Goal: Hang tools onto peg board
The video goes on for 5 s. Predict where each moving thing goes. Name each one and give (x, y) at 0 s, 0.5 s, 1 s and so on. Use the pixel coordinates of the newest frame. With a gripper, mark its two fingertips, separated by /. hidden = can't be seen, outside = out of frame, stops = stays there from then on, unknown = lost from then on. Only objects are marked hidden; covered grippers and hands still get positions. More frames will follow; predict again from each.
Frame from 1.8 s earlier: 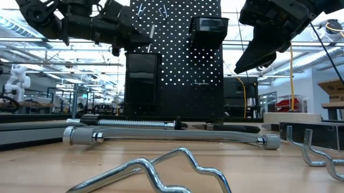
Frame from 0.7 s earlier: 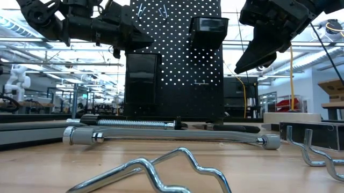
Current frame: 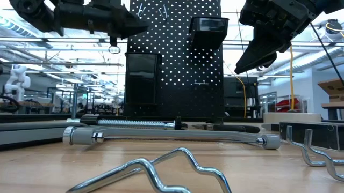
black-handled pliers: (228, 128) (228, 128) (228, 128) (228, 128) (228, 128) (229, 128) (229, 128) (226, 100) (222, 64) (218, 29) (214, 19)
robot's left gripper: (147, 28)/(149, 25) (145, 20)/(145, 16) (134, 3)/outside (140, 37)/(136, 33) (143, 50)/(137, 45) (147, 46)/(143, 41) (154, 33)/(147, 28) (159, 18)/(154, 13) (162, 11)/(158, 3) (167, 19)/(170, 3) (173, 18)/(177, 0)
robot's right gripper: (237, 67)/(235, 72) (233, 62)/(232, 68) (230, 57)/(229, 64) (234, 67)/(233, 76) (223, 103)/(224, 106) (234, 116)/(237, 117) (238, 140)/(239, 139) (243, 124)/(243, 125) (231, 65)/(231, 66) (222, 29)/(223, 29) (217, 23)/(218, 24)

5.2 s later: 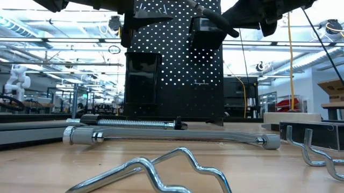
black-handled pliers: (212, 17) (211, 17) (212, 22) (211, 28) (208, 32) (199, 36) (178, 39) (157, 42) (141, 44) hidden hidden
robot's left gripper: (173, 17)/outside (195, 18)/(201, 0) (195, 25)/(201, 9) (197, 23)/(200, 15) (199, 19)/(200, 17) (186, 15)/(187, 13) (154, 1)/outside (146, 11)/(147, 10) (146, 26)/(147, 25) (146, 34)/(146, 34) (145, 36)/(147, 32)
robot's right gripper: (216, 24)/(217, 24) (216, 24)/(217, 25) (217, 28)/(218, 29) (216, 35)/(217, 35) (215, 34)/(217, 36) outside/(235, 9) outside/(243, 6) stops

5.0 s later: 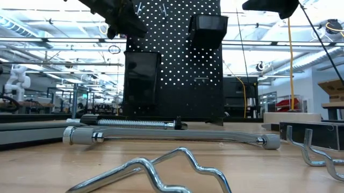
robot's left gripper: (145, 36)/(147, 32) (144, 36)/(146, 31) (140, 9)/(139, 0) outside (151, 34)/(150, 30) (153, 18)/(151, 13) outside outside outside outside outside
robot's right gripper: outside/(243, 6) outside/(243, 7) outside/(243, 8) (246, 8)/(239, 28) (260, 1)/(246, 27) (265, 11)/(260, 44) outside/(248, 27) (257, 50)/(267, 63) (299, 108)/(309, 110) (315, 140)/(319, 136) (315, 134)/(315, 133)

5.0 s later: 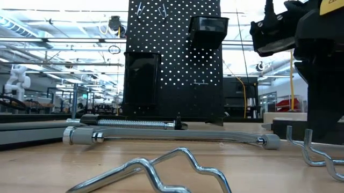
rectangular metal block: (310, 132) (294, 86) (283, 38) hidden hidden hidden hidden (211, 13) hidden hidden hidden
robot's left gripper: outside outside (124, 1)/outside (111, 6)/outside (112, 3)/outside (112, 4)/outside (113, 5)/outside stops
robot's right gripper: (315, 134)/(315, 133) (295, 89)/(295, 90) (279, 16)/(279, 19) outside outside outside (207, 9)/(209, 10) (209, 14)/(211, 16) (208, 13)/(212, 16) outside/(211, 3) outside/(229, 0)

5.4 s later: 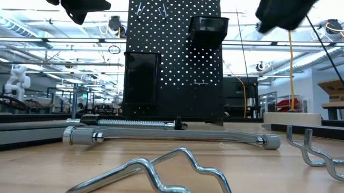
chrome pegboard hook: (321, 155) (321, 155) (321, 155) (321, 155) (319, 156) (325, 114) (276, 32) hidden hidden (205, 5) (205, 15)
robot's left gripper: (111, 7)/outside (113, 18)/(108, 10) (115, 21)/(109, 13) (115, 20)/(109, 12) (115, 18)/(109, 10) (115, 18)/(109, 10) (115, 12)/(108, 3) stops
robot's right gripper: (270, 16)/(264, 29) (323, 86)/(301, 93) (324, 127)/(292, 130) (305, 130)/(280, 132) (300, 191)/(280, 180) (294, 123)/(293, 123) (239, 34)/(239, 35) outside outside (201, 5)/(201, 5) (203, 15)/(203, 15)

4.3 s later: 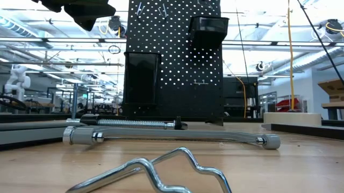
chrome pegboard hook: (204, 1) (205, 11) hidden hidden hidden hidden hidden hidden hidden hidden hidden
chrome pegboard hook: (153, 174) (153, 174) (153, 174) (153, 174) (153, 174) (153, 174) (153, 174) (153, 174) (157, 173) (163, 159) (162, 93)
robot's left gripper: (115, 12)/(108, 4) (115, 13)/(107, 5) (115, 13)/(107, 5) (114, 14)/(107, 5) outside (157, 1)/outside (178, 112)/(158, 112) (181, 143)/(155, 148) (191, 187)/outside (180, 191)/(179, 192) (171, 99)/(171, 99)
robot's right gripper: outside (201, 12)/(202, 12) (203, 16)/(204, 17) (202, 11)/(209, 14) outside/(210, 8) outside/(223, 3) outside/(226, 5) stops

